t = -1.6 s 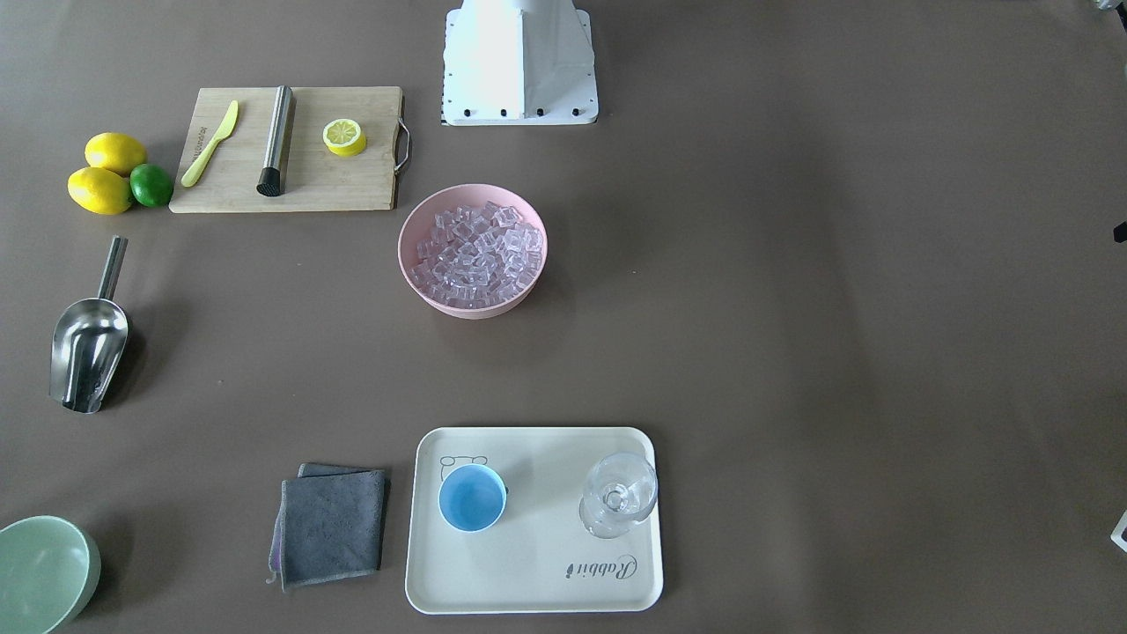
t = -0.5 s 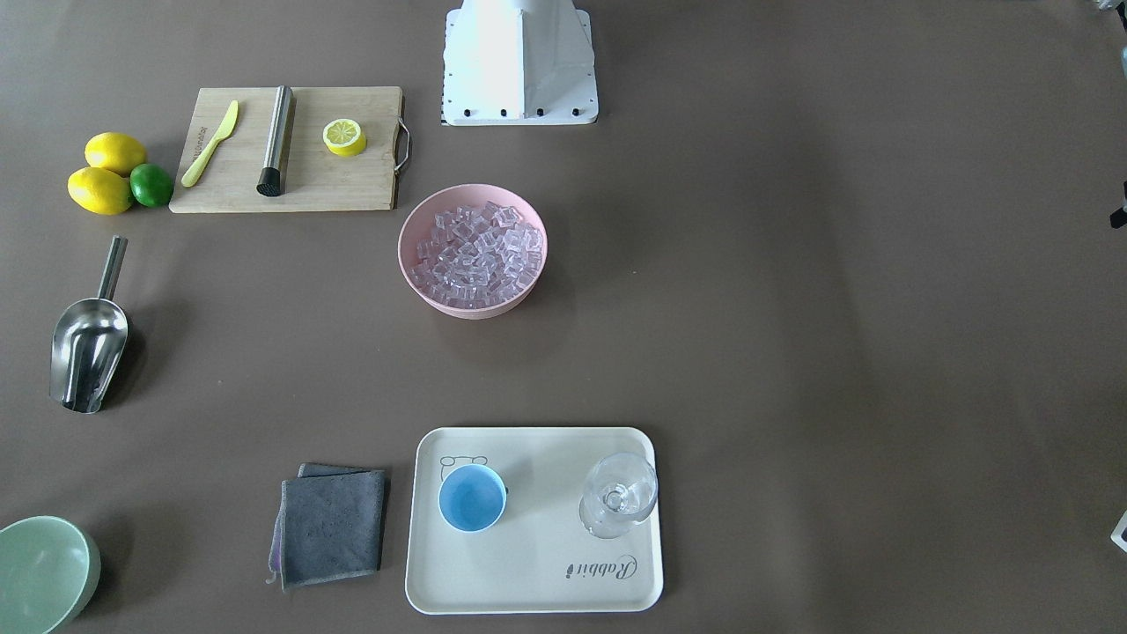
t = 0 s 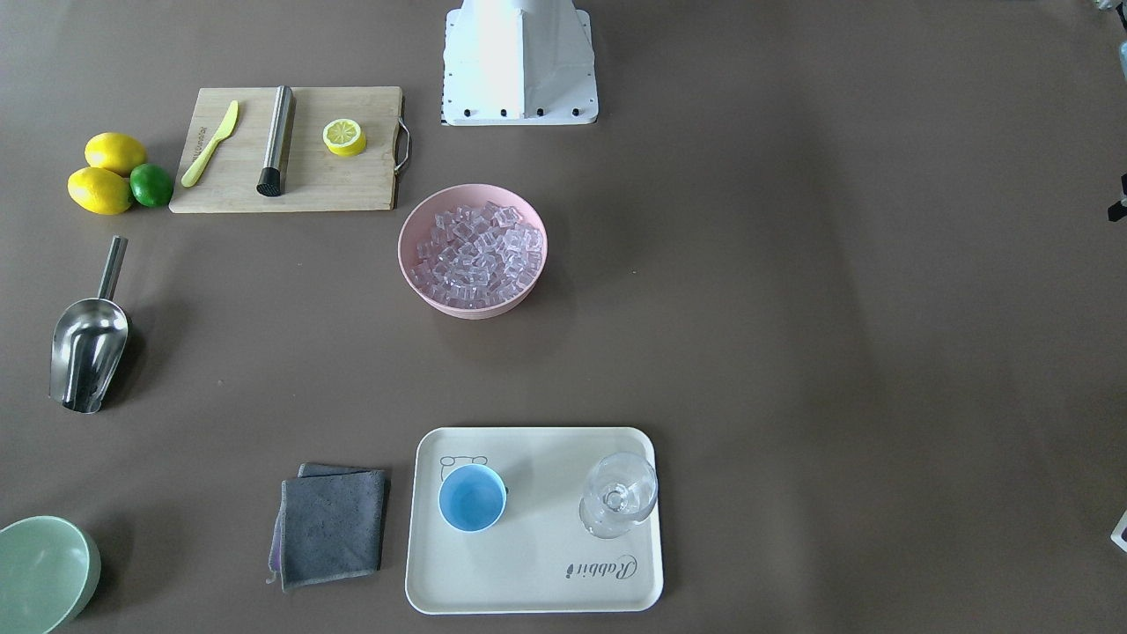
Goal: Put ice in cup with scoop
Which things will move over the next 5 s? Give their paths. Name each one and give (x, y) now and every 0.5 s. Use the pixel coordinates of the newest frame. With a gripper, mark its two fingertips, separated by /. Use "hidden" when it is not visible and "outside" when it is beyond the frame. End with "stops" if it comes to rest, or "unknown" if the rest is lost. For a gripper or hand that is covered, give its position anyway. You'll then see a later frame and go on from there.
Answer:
robot's left gripper: outside/(1118, 225) outside/(1104, 238) (1055, 299)/(1005, 250) (896, 318)/(871, 265) (829, 348)/(806, 291) (758, 313)/(742, 255) (696, 295)/(686, 238) (648, 282)/(645, 226) (627, 292)/(627, 236) (644, 299)/(641, 242) (665, 274)/(663, 218)
robot's right gripper: outside outside (29, 225)/outside (30, 242)/outside (43, 249)/outside (80, 269)/(13, 268) (118, 269)/(55, 267) (136, 265)/(78, 263) (145, 264)/(94, 263) (141, 265)/(104, 265) (136, 263)/(105, 263)

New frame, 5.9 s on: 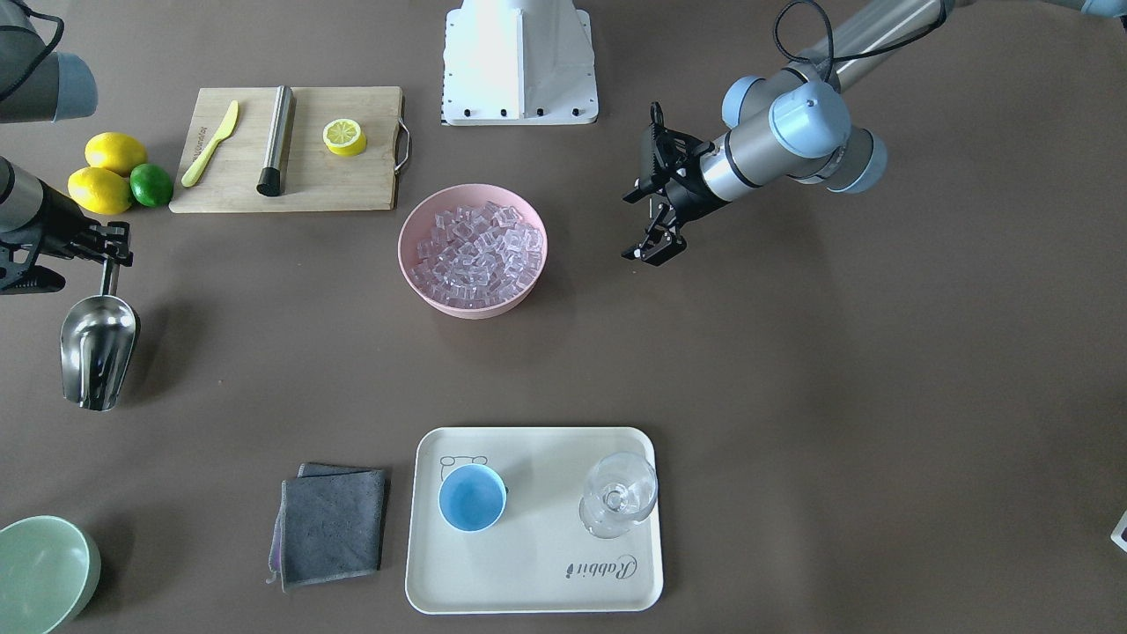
metal scoop: (100, 333) (94, 318) (88, 302) (111, 279) (190, 238) (270, 197) (312, 183) (335, 182) (355, 182) (367, 186) (379, 190)
robot's left gripper: (624, 260)/(625, 207) (600, 249)/(605, 197) (606, 262)/(608, 209) (600, 278)/(600, 226) (574, 284)/(575, 232) (565, 276)/(567, 225) (559, 273)/(562, 221) (564, 280)/(566, 228) stops
robot's right gripper: (129, 261)/(115, 261) (107, 239)/(90, 241) (73, 229)/(54, 235) (87, 211)/(68, 218) (149, 189)/(134, 199) (182, 125)/(169, 136) (224, 93)/(213, 106) (254, 106)/(244, 120) (270, 116)/(262, 131) (282, 119)/(275, 133) (299, 120)/(292, 134)

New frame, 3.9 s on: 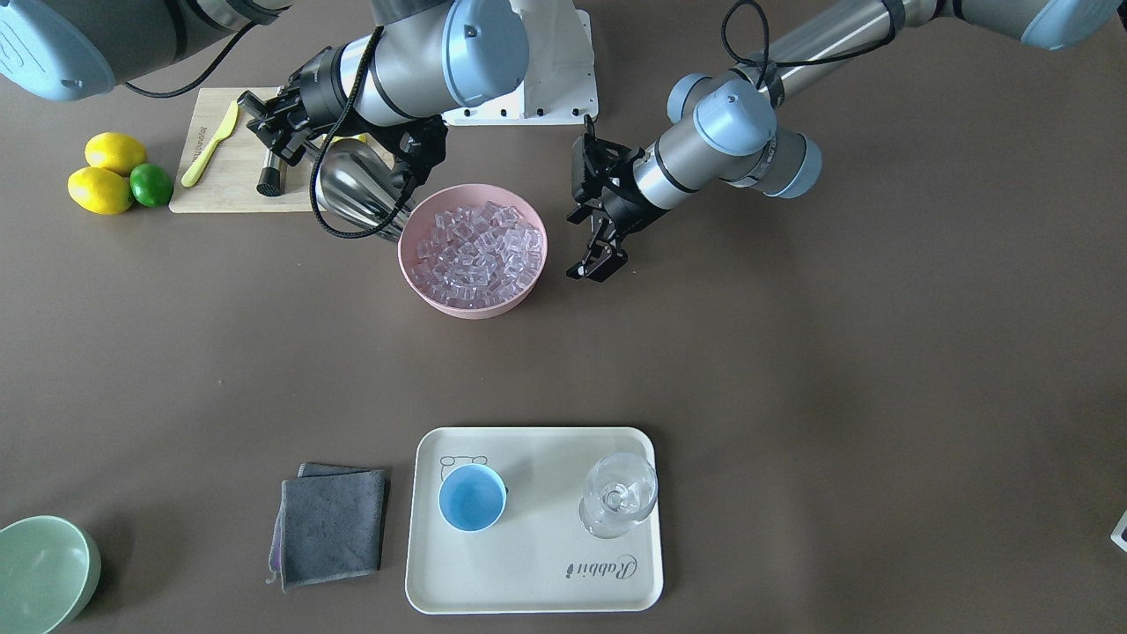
metal scoop: (352, 181) (364, 185) (376, 189) (388, 192) (400, 200) (411, 208) (421, 215) (422, 220) stops
robot's right gripper: (265, 115)/(257, 129) (279, 118)/(272, 133) (295, 120)/(288, 134) (308, 127)/(302, 141) (322, 146)/(316, 159) (334, 162)/(328, 176) (342, 167)/(337, 180) (335, 175)/(330, 189) (338, 181)/(334, 195) (350, 192)/(346, 205) (347, 199)/(343, 212)

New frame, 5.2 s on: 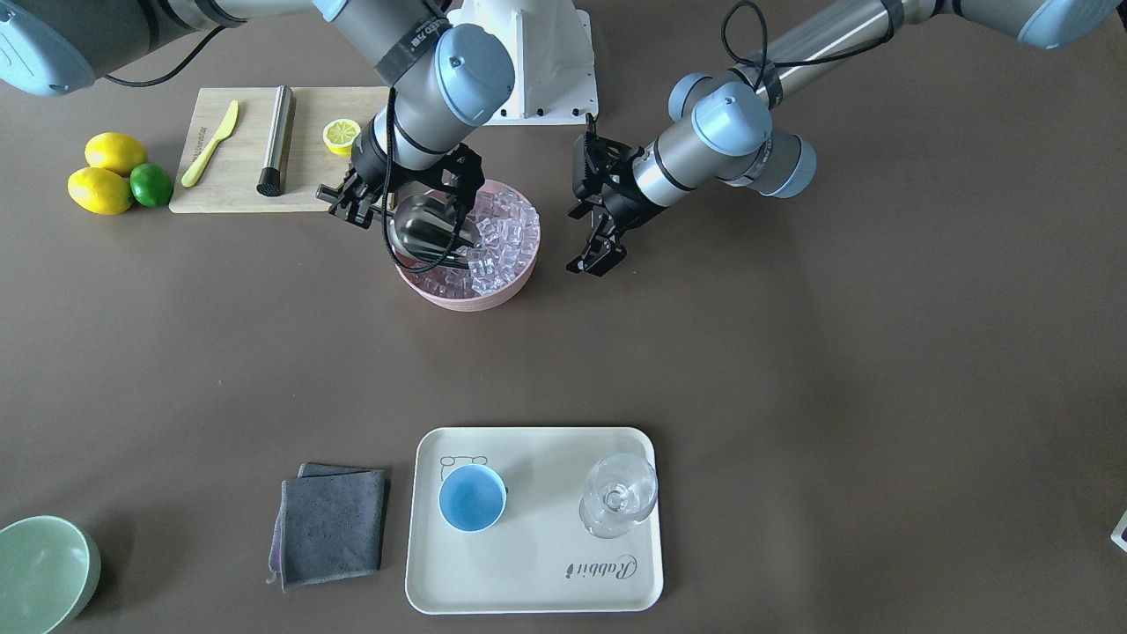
metal scoop: (419, 227) (419, 227) (419, 227) (420, 233) (421, 243) (422, 252) (426, 248) (431, 237) (433, 231) (429, 231) (420, 239)
robot's right gripper: (340, 200)/(337, 213) (338, 203)/(334, 216) (345, 204)/(342, 217) (344, 207)/(340, 220) (338, 224)/(333, 237) (337, 233)/(333, 246) (340, 223)/(335, 236) (340, 217)/(336, 230) (342, 215)/(338, 227) (340, 218)/(336, 231) (338, 223)/(332, 236)

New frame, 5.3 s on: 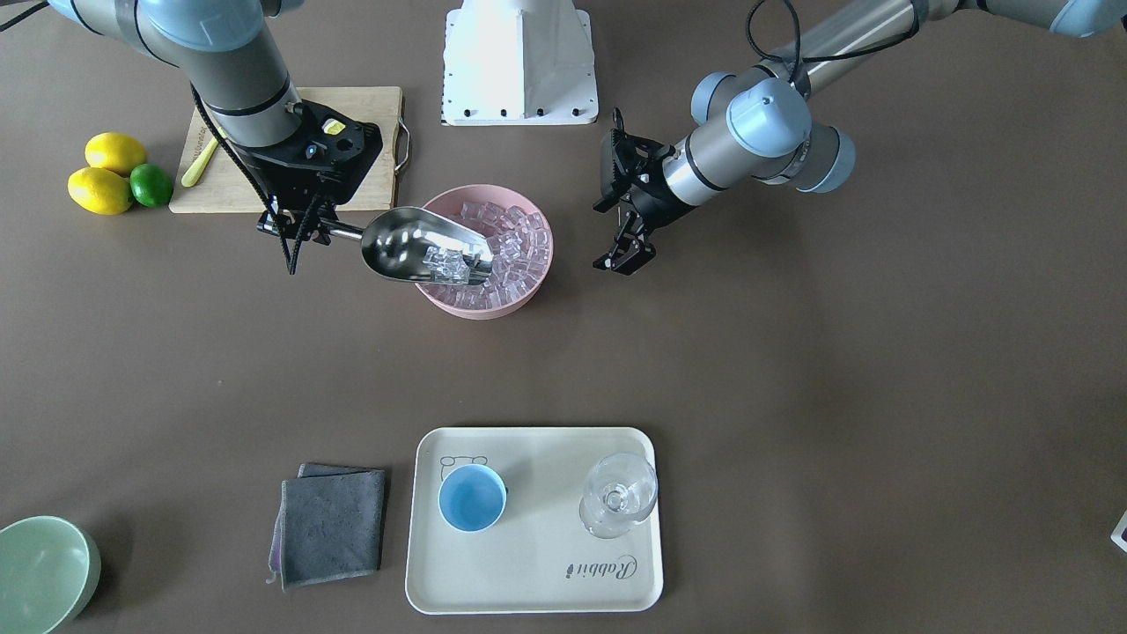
metal scoop: (414, 245) (383, 273) (371, 304) (366, 337) (384, 361) (421, 377) (454, 390) (462, 385) (461, 382) stops
small clump of clear ice cubes: (451, 264) (399, 288) (379, 315) (374, 344) (390, 370) (426, 394) (457, 415) (467, 424) (466, 431) (464, 437) (462, 443)
robot's left gripper: (592, 271)/(593, 217) (615, 258)/(614, 202) (667, 238)/(661, 181) (777, 218)/(757, 159) (875, 206)/(838, 152) (981, 216)/(927, 172) (1088, 220)/(1021, 189) outside/(1101, 197) outside outside outside
robot's right gripper: (333, 229)/(325, 241) (326, 234)/(312, 245) (328, 228)/(313, 237) (328, 246)/(311, 253) (385, 271)/(368, 276) (438, 282)/(421, 285) (457, 280)/(439, 282) (470, 272)/(452, 274) stops

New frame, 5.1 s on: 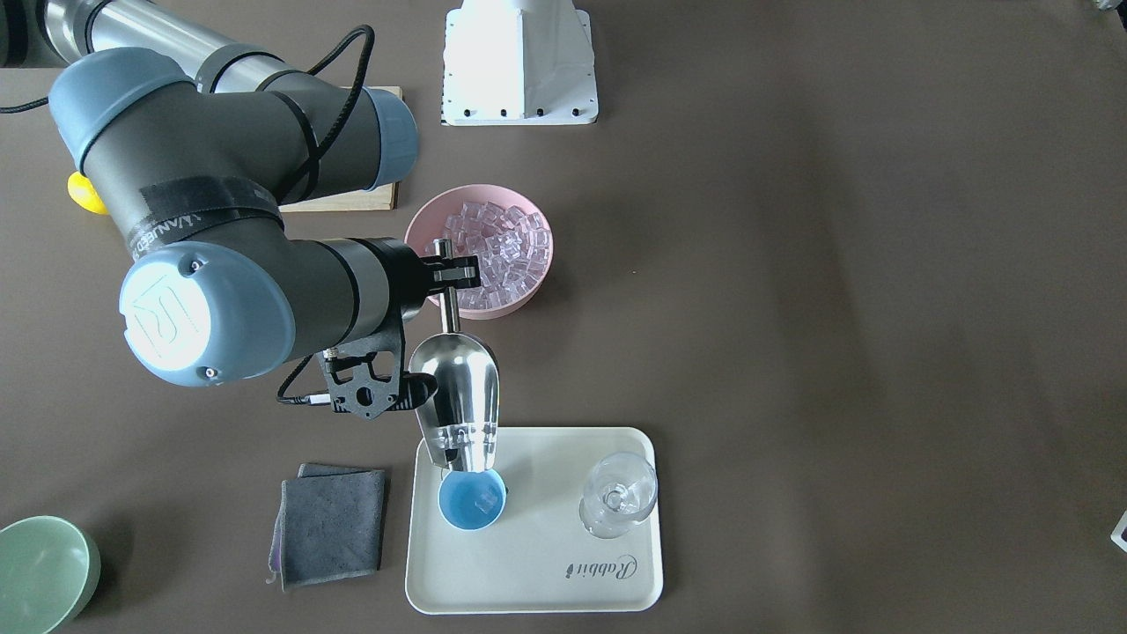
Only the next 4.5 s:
metal scoop: (454, 379) (453, 378) (451, 377) (451, 375) (451, 374) (407, 368) (346, 360) (289, 353) (233, 345) (177, 337)
small clump of clear ice cubes: (461, 444) (461, 447) (460, 450) (465, 470) (472, 492) stops
robot's right gripper: (463, 268)/(446, 270) (462, 267)/(445, 269) (462, 267)/(445, 268) (460, 267)/(444, 268) (466, 263)/(450, 264) (457, 267)/(442, 268) (390, 254)/(373, 258) (250, 247)/(233, 251) (166, 240)/(148, 242) (169, 252)/(152, 253)

